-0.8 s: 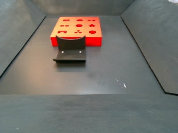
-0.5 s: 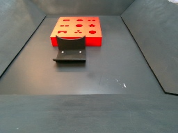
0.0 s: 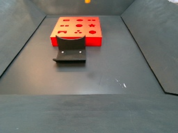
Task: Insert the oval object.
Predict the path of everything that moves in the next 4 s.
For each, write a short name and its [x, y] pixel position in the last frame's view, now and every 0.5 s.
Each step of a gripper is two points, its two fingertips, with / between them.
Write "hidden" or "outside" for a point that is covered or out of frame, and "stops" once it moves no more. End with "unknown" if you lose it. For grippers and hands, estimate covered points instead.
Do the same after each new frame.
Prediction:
orange oval peg: [88, 1] [82, 3] [76, 4] [72, 8] [71, 7] [75, 7] [78, 9] [79, 12] [80, 16]
robot gripper: outside outside outside [73, 4]/[71, 3] [71, 4]/[70, 2] [75, 4]/[75, 2] [77, 5]/[78, 4] [78, 9]/[80, 7] [79, 15]/[80, 13]

